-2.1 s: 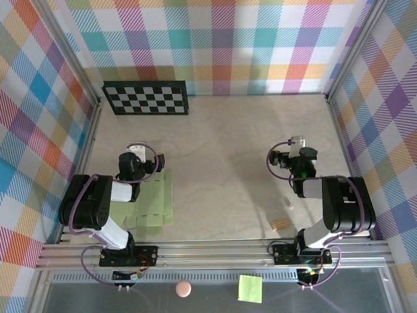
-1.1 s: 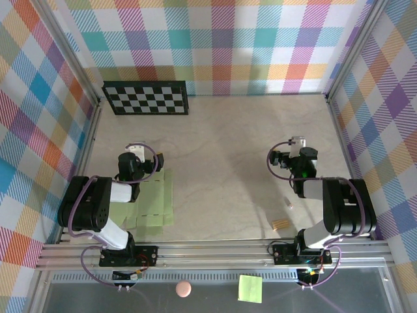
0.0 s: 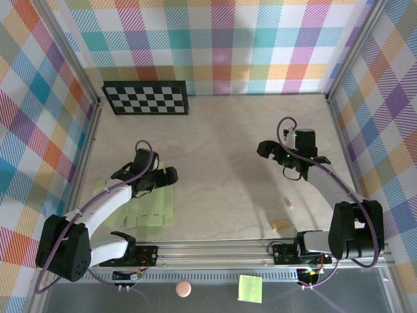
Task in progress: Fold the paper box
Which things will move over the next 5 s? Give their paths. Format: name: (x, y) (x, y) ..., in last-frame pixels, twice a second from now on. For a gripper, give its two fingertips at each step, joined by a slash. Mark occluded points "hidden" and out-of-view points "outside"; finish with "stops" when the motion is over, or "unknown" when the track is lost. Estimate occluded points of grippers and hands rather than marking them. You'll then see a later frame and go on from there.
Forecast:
light green paper box blank: (137, 200) (157, 190) (177, 180) (192, 172) (192, 172) (192, 172) (190, 173) (190, 174) (202, 174) (208, 172) (208, 172)
robot's left gripper: (154, 180)/(173, 176) (160, 202)/(179, 199) (192, 184)/(210, 180) (214, 166)/(229, 162) (179, 151)/(190, 147) (176, 166)/(187, 162) (176, 168)/(186, 164) (179, 181)/(190, 178) (199, 184)/(211, 181) (197, 177)/(211, 174) (179, 169)/(191, 164)
robot's right gripper: (259, 150)/(277, 155) (244, 157)/(261, 161) (238, 156)/(255, 160) (235, 160)/(249, 164) (216, 179)/(225, 180) (197, 196)/(204, 197) (206, 198)/(214, 198) (227, 177)/(234, 179) (234, 157)/(241, 159) (237, 152)/(245, 154) (221, 155)/(230, 158)

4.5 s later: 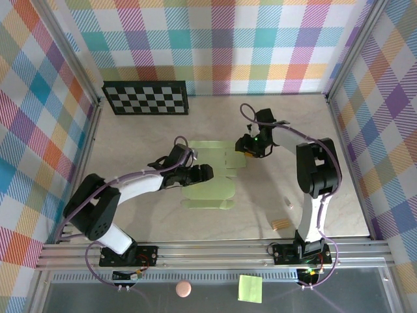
robot's left gripper: (197, 178)/(211, 175) (179, 168)/(192, 164) (177, 170)/(189, 165) (172, 164)/(185, 159) (172, 162)/(185, 158) (176, 158)/(187, 154) (178, 166)/(189, 162) (179, 171)/(189, 168) stops
robot's right gripper: (237, 152)/(245, 155) (222, 155)/(230, 157) (209, 168)/(215, 169) (210, 172)/(215, 173) (208, 166)/(214, 167) (204, 168)/(211, 170) (204, 174)/(211, 175) (205, 174)/(211, 175) (206, 172)/(213, 173) stops

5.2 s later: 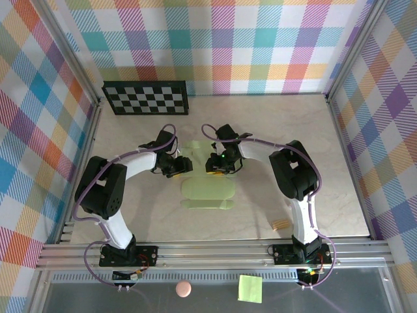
robot's left gripper: (180, 173)/(190, 170) (180, 173)/(191, 170) (180, 173)/(191, 171) (181, 173)/(192, 170) (183, 170)/(194, 167) (180, 174)/(192, 171) (179, 174)/(191, 172) (181, 174)/(192, 172) (182, 171)/(193, 168) (192, 166)/(201, 162) (181, 165)/(192, 161)

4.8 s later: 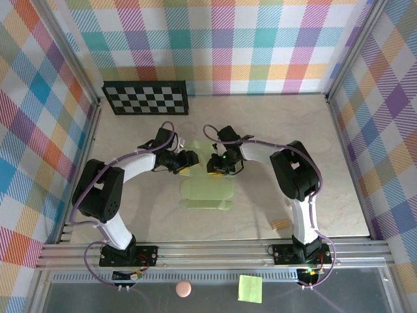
robot's left gripper: (188, 167)/(198, 163) (178, 172)/(190, 167) (186, 170)/(195, 166) (195, 172)/(202, 169) (195, 173)/(203, 170) (192, 171)/(200, 168) (185, 161)/(193, 158) (184, 156)/(192, 153) (182, 156)/(190, 152) (182, 148)/(191, 145) (180, 148)/(189, 146)
robot's right gripper: (209, 174)/(214, 174) (209, 174)/(214, 174) (210, 174)/(213, 174) (212, 175)/(212, 175) (212, 175)/(213, 175) (216, 178)/(216, 178) (208, 159)/(212, 159) (208, 146)/(213, 147) (205, 145)/(210, 147) (206, 149)/(211, 151) (207, 150)/(211, 151)

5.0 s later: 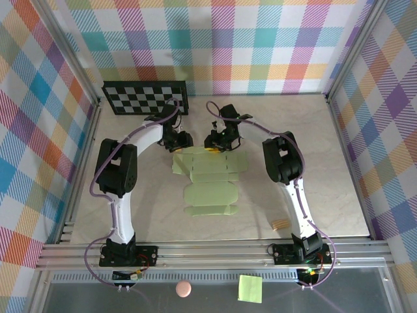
robot's left gripper: (180, 148)/(189, 146) (182, 152)/(191, 150) (185, 151)/(193, 148) (191, 147)/(198, 143) (198, 148)/(205, 144) (202, 151)/(205, 148) (200, 150)/(205, 147) (179, 148)/(187, 145) (176, 161)/(185, 157) (171, 162)/(182, 158) (175, 165)/(184, 161)
robot's right gripper: (207, 150)/(211, 151) (207, 150)/(212, 151) (208, 151)/(212, 152) (209, 151)/(213, 152) (211, 152)/(212, 152) (212, 152)/(212, 153) (214, 154)/(215, 154) (216, 160)/(221, 161) (214, 166)/(219, 167) stops

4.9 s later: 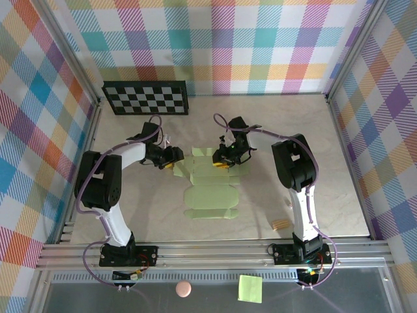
light green paper box blank: (212, 181) (212, 181) (212, 178) (212, 175) (210, 166) (201, 138) (202, 144) (208, 159) (210, 162) (212, 166) (213, 165)
robot's left gripper: (172, 163)/(182, 159) (181, 165)/(187, 162) (183, 167)/(187, 165) (186, 164)/(186, 164) (187, 147)/(187, 147) (187, 123)/(187, 123) (182, 136)/(182, 137) (181, 150)/(181, 151) (182, 154)/(182, 155) (182, 155)/(182, 156) (182, 147)/(183, 157)
robot's right gripper: (214, 166)/(218, 167) (214, 166)/(218, 167) (214, 166)/(218, 167) (214, 165)/(218, 167) (225, 142)/(229, 143) (234, 123)/(239, 119) (230, 130)/(234, 115) (223, 147)/(222, 131) (222, 153)/(222, 147) (222, 155)/(222, 150) (221, 154)/(221, 153)

